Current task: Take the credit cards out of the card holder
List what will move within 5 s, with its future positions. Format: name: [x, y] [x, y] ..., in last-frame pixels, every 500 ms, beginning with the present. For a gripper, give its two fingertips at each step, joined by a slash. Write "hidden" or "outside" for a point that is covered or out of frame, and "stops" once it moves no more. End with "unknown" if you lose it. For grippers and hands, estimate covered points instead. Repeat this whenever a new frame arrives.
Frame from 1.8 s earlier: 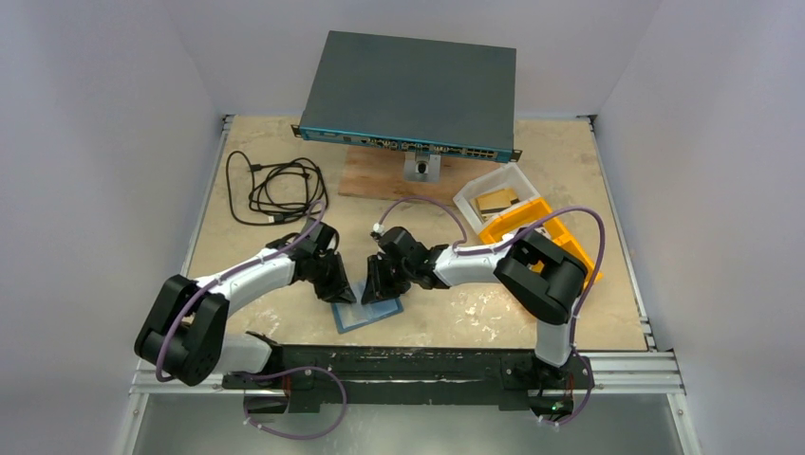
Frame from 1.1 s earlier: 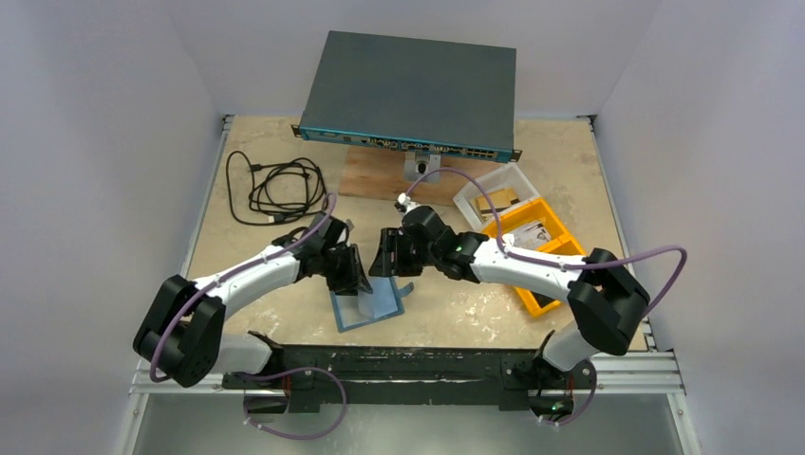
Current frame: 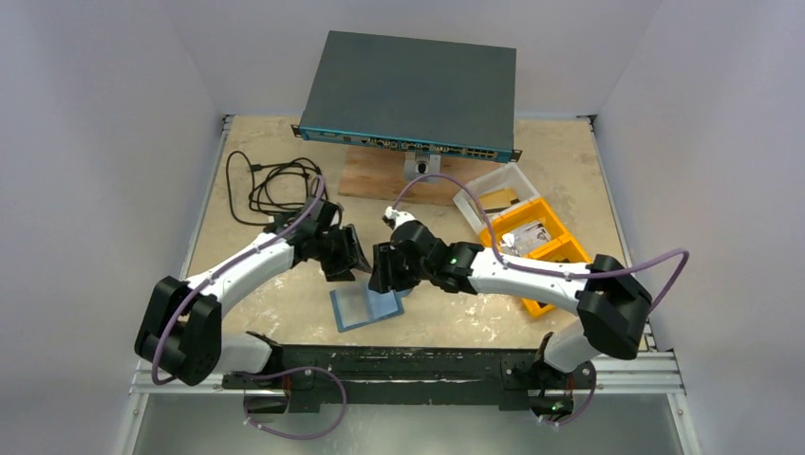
robot's left gripper: [356, 277]/[370, 270] [322, 288]/[337, 279] [321, 293]/[336, 284] [337, 296]/[347, 291] [346, 307]/[351, 304] [352, 305]/[352, 305] [352, 297]/[352, 297] [380, 282]/[385, 280] [385, 285]/[393, 282] [349, 275]/[356, 271] [339, 297]/[339, 297]
robot's right gripper: [371, 285]/[384, 282] [351, 306]/[366, 300] [356, 303]/[359, 301] [359, 302]/[360, 302] [360, 301]/[361, 301] [360, 301]/[362, 301] [366, 284]/[376, 284] [391, 266]/[403, 266] [397, 269]/[408, 269] [368, 285]/[379, 282] [357, 300]/[367, 297]

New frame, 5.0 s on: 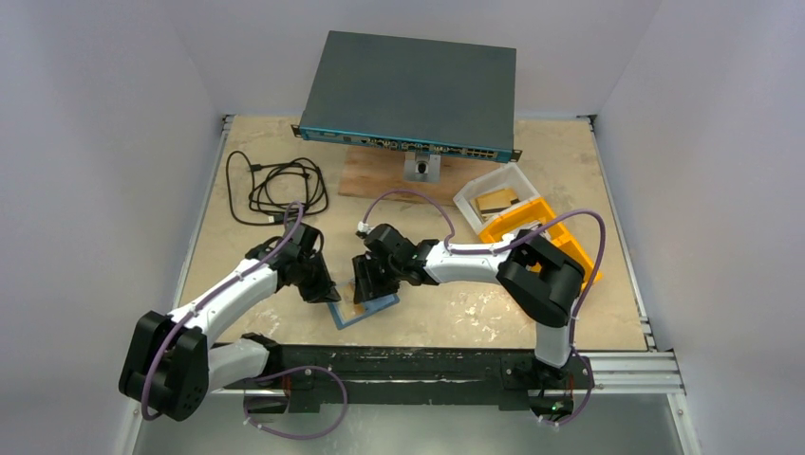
gold credit card: [353, 302] [353, 302] [353, 302] [356, 302] [361, 300] [362, 300] [366, 299] [367, 298] [369, 297] [374, 295] [380, 292]
robot's right gripper: [356, 300]/[366, 297] [351, 299]/[361, 296] [351, 302]/[360, 300] [354, 300]/[363, 300] [367, 300]/[369, 301] [370, 300]/[370, 300] [375, 298]/[375, 298] [375, 297]/[378, 298] [376, 298]/[376, 298] stops

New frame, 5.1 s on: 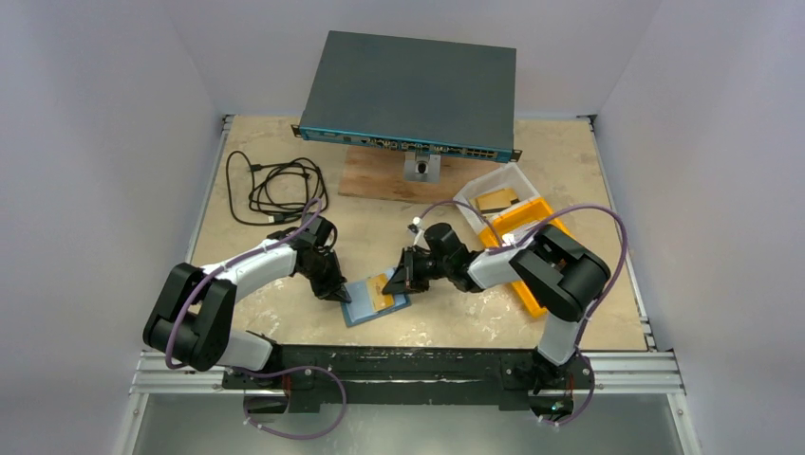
gold credit card: [381, 292] [407, 276] [447, 248] [495, 208] [503, 191] [497, 199] stops
robot's left gripper: [348, 300]/[348, 300] [345, 296]/[346, 295] [342, 272]/[363, 265] [342, 275]/[363, 270] [341, 276]/[362, 271] [338, 276]/[360, 271] [328, 286]/[351, 279] [317, 295]/[338, 283] [316, 293]/[336, 278] [319, 294]/[338, 280] [325, 294]/[340, 283]
robot's right gripper: [385, 291]/[385, 291] [407, 278]/[407, 278] [449, 251]/[449, 251] [506, 203]/[506, 203] [499, 182]/[502, 187] [493, 191]/[499, 198] [429, 256]/[438, 259] [370, 280]/[383, 279] [360, 300]/[375, 295] [357, 300]/[370, 295] [365, 297]/[365, 297]

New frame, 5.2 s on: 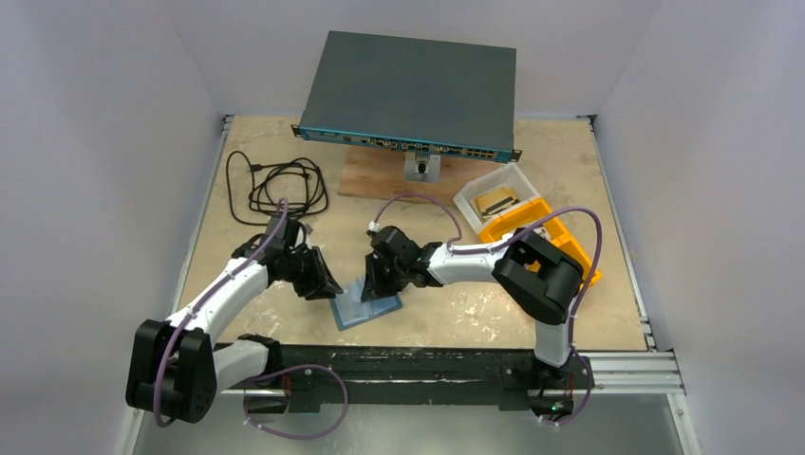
robot's left gripper: [336, 294]/[340, 291] [348, 299]/[348, 299] [350, 298]/[350, 298] [353, 297]/[353, 297] [367, 288]/[367, 288] [384, 288]/[387, 287] [379, 286]/[386, 284] [348, 280]/[350, 279] [334, 299]/[334, 298] [319, 294]/[326, 290] [328, 293]/[331, 291]
robot's right gripper: [365, 298]/[366, 297] [365, 299]/[366, 299] [366, 296]/[371, 296] [370, 286]/[376, 286] [380, 284]/[388, 284] [388, 271]/[398, 271] [390, 272]/[400, 272] [366, 289]/[376, 287] [358, 297]/[368, 294] [351, 299]/[363, 294] [357, 297]/[360, 296]

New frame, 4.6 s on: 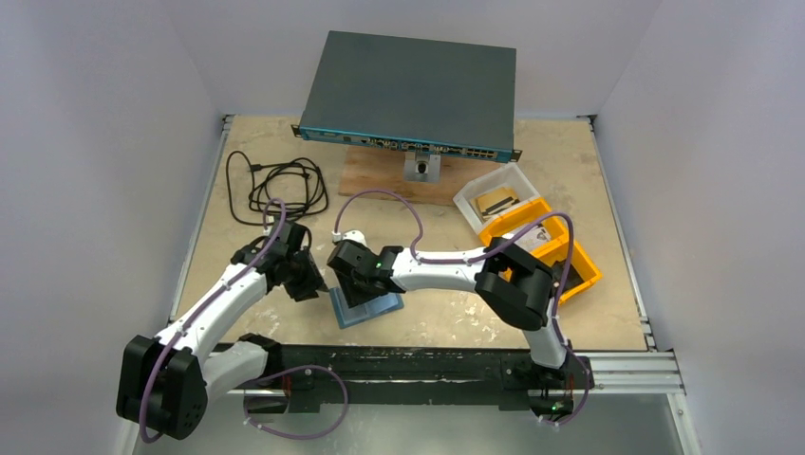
robot's left gripper: [319, 293]/[326, 289] [332, 292]/[334, 291] [345, 297]/[350, 295] [352, 299]/[353, 299] [354, 298]/[354, 298] [371, 286]/[371, 286] [378, 285]/[378, 285] [333, 272]/[342, 268] [339, 285]/[350, 279] [336, 285]/[349, 278] [321, 280]/[335, 272]
robot's right gripper: [352, 299]/[362, 294] [357, 297]/[360, 296] [359, 297]/[361, 296] [357, 296]/[362, 295] [361, 286]/[370, 285] [370, 281]/[381, 279] [377, 278]/[388, 276] [375, 283]/[386, 281] [376, 286]/[387, 284] [360, 295]/[374, 291] [352, 305]/[360, 301]

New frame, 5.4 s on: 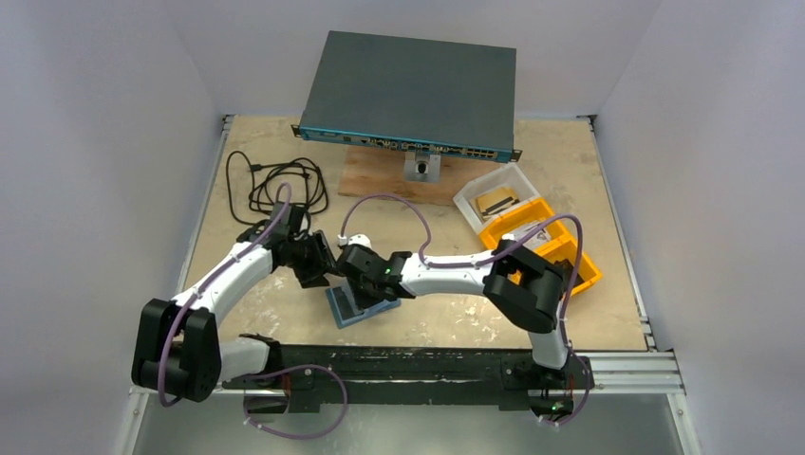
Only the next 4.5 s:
robot's left gripper: [330, 282]/[342, 275] [342, 287]/[355, 281] [352, 283]/[365, 276] [358, 282]/[372, 276] [374, 284]/[390, 275] [369, 276]/[387, 267] [335, 273]/[354, 263] [337, 291]/[339, 290] [340, 295]/[341, 295] [346, 296]/[346, 296]
robot's right gripper: [359, 301]/[360, 301] [362, 301]/[363, 301] [361, 301]/[364, 301] [365, 288]/[374, 286] [376, 278]/[386, 275] [380, 285]/[389, 282] [362, 299]/[370, 297] stops

